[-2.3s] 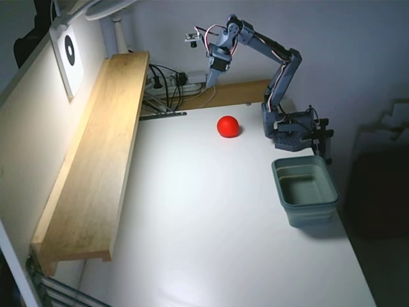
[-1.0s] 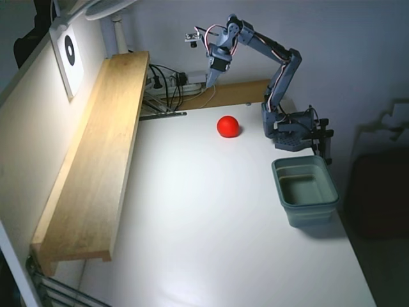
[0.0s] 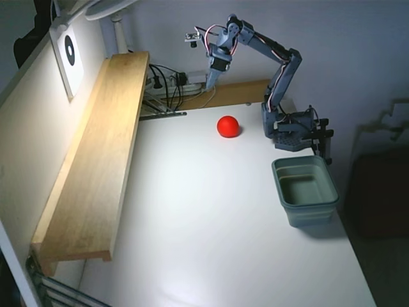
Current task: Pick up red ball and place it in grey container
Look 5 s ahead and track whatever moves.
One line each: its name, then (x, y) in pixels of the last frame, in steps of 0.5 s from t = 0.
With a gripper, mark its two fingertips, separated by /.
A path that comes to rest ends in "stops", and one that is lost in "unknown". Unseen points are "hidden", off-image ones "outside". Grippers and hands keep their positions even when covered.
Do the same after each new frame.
gripper: (207, 89)/(207, 92) (208, 85)/(205, 97) (212, 78)/(203, 89) (216, 73)/(204, 84) (218, 72)/(205, 83) (219, 69)/(207, 80) (228, 83)/(216, 94) (231, 98)/(219, 110) (234, 113)/(222, 125) (233, 122)/(222, 134) (234, 122)/(222, 134)

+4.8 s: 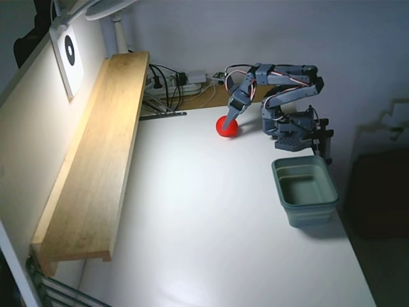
red ball: (227, 127) (227, 127) (227, 127) (227, 127) (227, 127) (227, 127) (229, 125) (231, 121) (227, 106) (224, 90) (219, 77)
gripper: (233, 122)/(222, 134) (234, 122)/(222, 133) (235, 121)/(223, 133) (235, 121)/(223, 132) (237, 127)/(224, 138) (235, 127)/(225, 136) (235, 127)/(227, 135) (237, 122)/(229, 130) (235, 108)/(226, 115) (232, 92)/(223, 99) (226, 76)/(216, 83)

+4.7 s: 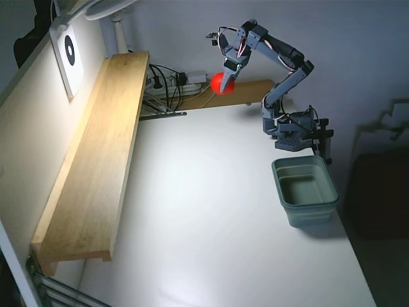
red ball: (222, 83) (217, 73) (223, 85) (229, 98) (240, 108) (269, 111) (299, 114) (302, 133) (303, 174) (305, 195) (308, 193)
gripper: (231, 86)/(222, 93) (225, 76)/(216, 83) (216, 88)/(214, 96) (219, 101)/(226, 108) (235, 111)/(250, 117) (263, 118)/(285, 120) (289, 119)/(312, 117) (292, 136)/(315, 134) (296, 157)/(322, 155) (298, 162)/(334, 160) (292, 163)/(327, 161)

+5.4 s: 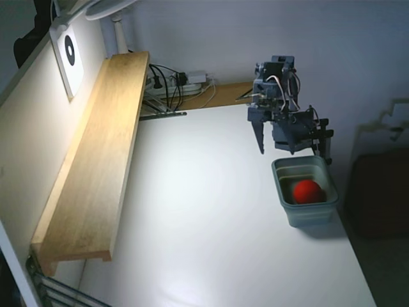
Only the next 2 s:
gripper: (265, 156)/(294, 158) (227, 139)/(244, 144) (205, 116)/(211, 120) (203, 99)/(204, 100) (206, 89)/(206, 90)

